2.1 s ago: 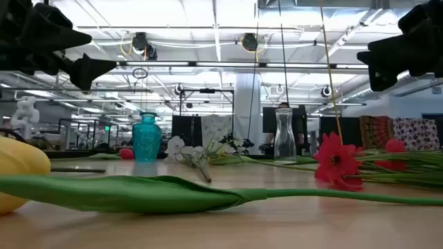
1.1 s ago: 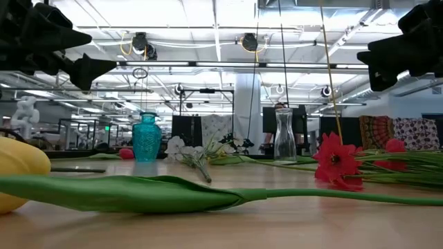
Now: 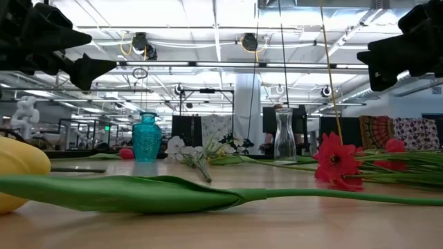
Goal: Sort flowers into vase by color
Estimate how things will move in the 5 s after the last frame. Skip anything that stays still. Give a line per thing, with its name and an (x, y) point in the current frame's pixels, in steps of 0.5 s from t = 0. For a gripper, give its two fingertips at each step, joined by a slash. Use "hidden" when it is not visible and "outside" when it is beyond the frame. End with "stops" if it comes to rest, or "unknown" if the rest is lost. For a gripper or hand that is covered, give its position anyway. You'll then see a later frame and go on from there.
white flower bunch: (199, 153) (199, 153) (199, 153) (199, 153) (199, 153) (199, 153) (199, 153) (199, 153) (199, 152) (197, 150) (189, 139)
robot's left gripper: (115, 66)/(90, 42) (115, 66)/(90, 42) (115, 66)/(90, 42) (116, 63)/(90, 38) (121, 83)/(121, 67) (142, 87)/(152, 72) (185, 89)/(203, 75) (195, 131)/(223, 123) (177, 162)/(208, 162) (164, 169)/(188, 174) (158, 161)/(159, 161)

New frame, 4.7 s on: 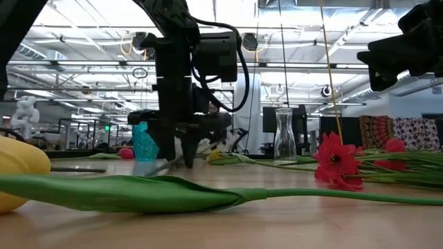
white flower bunch: (196, 149) (185, 132) (189, 89) (187, 36) (179, 30) (171, 37) (162, 44) (157, 60) (155, 75) (156, 80) (158, 79)
robot's left gripper: (165, 168)/(179, 172) (153, 142)/(155, 143) (185, 106)/(185, 106) (194, 34)/(195, 33) (179, 41)/(179, 41) (166, 43)/(166, 43) (166, 57)/(166, 57) (160, 79)/(161, 79) (158, 90)/(160, 88) (156, 91)/(160, 85) (142, 95)/(147, 91)

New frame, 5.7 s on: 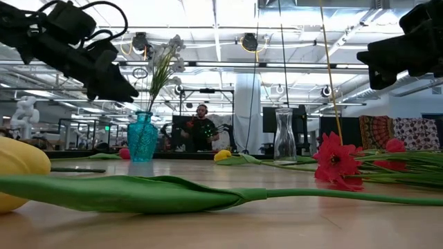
yellow tulip: (245, 160) (245, 160) (245, 160) (245, 160) (245, 160) (245, 160) (245, 160) (238, 151) (225, 138) (201, 58) (197, 41)
robot's left gripper: (134, 101)/(139, 95) (132, 103)/(136, 95) (126, 123)/(130, 117) (131, 138)/(136, 134) (135, 142)/(141, 138) (136, 143)/(142, 139) (135, 144)/(141, 140) (134, 144)/(141, 140) (145, 134)/(153, 126) (172, 86)/(177, 75) (180, 54)/(180, 41)
robot's right gripper: (367, 50)/(358, 57) (367, 49)/(358, 57) (349, 61)/(346, 67) (337, 64)/(337, 69) (327, 61)/(330, 65) (283, 69)/(290, 73) (257, 139)/(265, 139) (248, 167)/(257, 166) (245, 154)/(245, 154) (195, 44)/(195, 45) (197, 30)/(197, 30)

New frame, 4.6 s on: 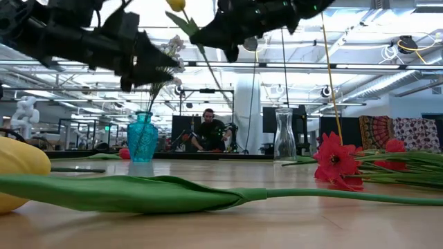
yellow tulip: (195, 39) (197, 42) (188, 41) (186, 45) (184, 48) (151, 45) (144, 43) (149, 51) (145, 67) (140, 77) (135, 78)
robot's left gripper: (175, 75)/(180, 62) (182, 53)/(182, 40) (192, 55)/(194, 42) (195, 50)/(195, 47) (190, 49)/(190, 49) (154, 48)/(155, 48) (148, 45)/(148, 45) (152, 46)/(152, 45) (148, 74)/(148, 73) (144, 83)/(151, 80) (130, 90)/(138, 90)
robot's right gripper: (191, 38)/(191, 38) (191, 31)/(191, 31) (182, 27)/(182, 27) (182, 35)/(182, 36) (202, 46)/(204, 54) (249, 111)/(253, 117) (266, 123)/(269, 130) (266, 123)/(269, 130) (266, 123)/(269, 130) (266, 123)/(269, 130) (269, 129)/(272, 135)

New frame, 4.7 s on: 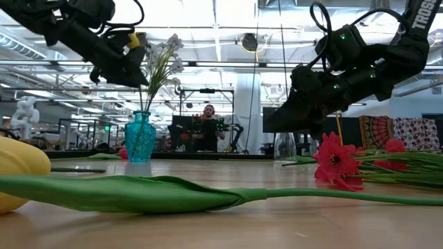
yellow tulip: (138, 78) (133, 77) (127, 77) stops
red tulip: (100, 156) (100, 156) (100, 156) (100, 156) (100, 156) (100, 156) (100, 156) (100, 156) (99, 156) (99, 156) (83, 152)
robot's left gripper: (141, 86)/(149, 84) (120, 91)/(128, 91) (101, 96)/(109, 96) (92, 110)/(98, 108) (81, 128)/(89, 128) (82, 140)/(91, 142) (73, 148)/(82, 152) (66, 157)/(75, 162) (66, 162)/(71, 164) (66, 164)/(66, 165) (47, 152)/(47, 152)

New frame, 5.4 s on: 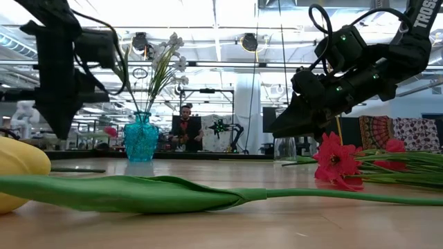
red tulip: (82, 136) (89, 112) (89, 78) (90, 55) (134, 37) (177, 19) (222, 33) (249, 43) stops
robot's left gripper: (62, 139)/(62, 139) (71, 119)/(71, 119) (79, 84)/(79, 84) (79, 57)/(79, 57) (108, 26)/(108, 26) (169, 31)/(169, 31) (231, 54)/(231, 54) (251, 53)/(251, 53) (250, 56)/(250, 56) stops
robot's right gripper: (269, 129)/(273, 135) (269, 129)/(273, 135) (270, 131)/(274, 137) (271, 132)/(275, 139) (271, 132)/(275, 139) (264, 115)/(267, 122) (277, 68)/(278, 77) (269, 34)/(268, 44) (250, 31)/(250, 39) (250, 31)/(251, 39) (250, 35)/(250, 35)

